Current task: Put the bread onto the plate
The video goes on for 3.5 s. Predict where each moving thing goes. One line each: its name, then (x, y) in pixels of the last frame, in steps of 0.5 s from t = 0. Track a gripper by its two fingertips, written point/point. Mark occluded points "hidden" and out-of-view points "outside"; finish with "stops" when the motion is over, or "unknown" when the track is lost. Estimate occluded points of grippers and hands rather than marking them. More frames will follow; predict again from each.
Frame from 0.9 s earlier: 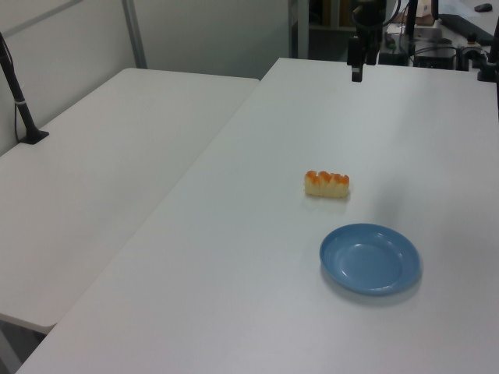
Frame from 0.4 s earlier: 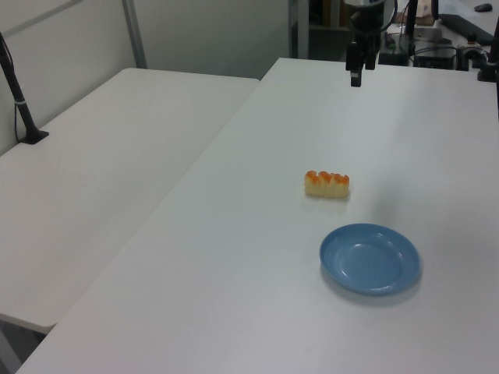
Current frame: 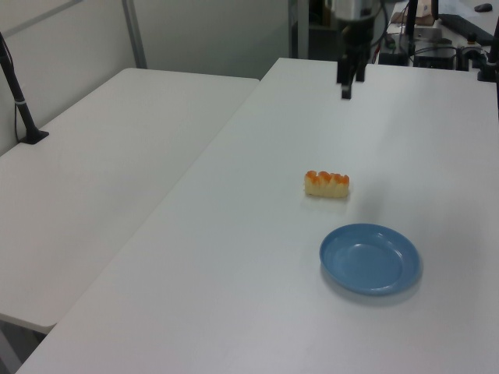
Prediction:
golden bread roll: (327, 185) (327, 185) (327, 185) (324, 188) (338, 201) (364, 246) (368, 259) (368, 259)
gripper: (358, 84)/(346, 100) (337, 146)/(327, 165) (333, 175)/(326, 194) (328, 186)/(325, 193) (342, 199)/(340, 207) (372, 248)/(371, 261) (369, 242)/(364, 271) (334, 166)/(321, 190)

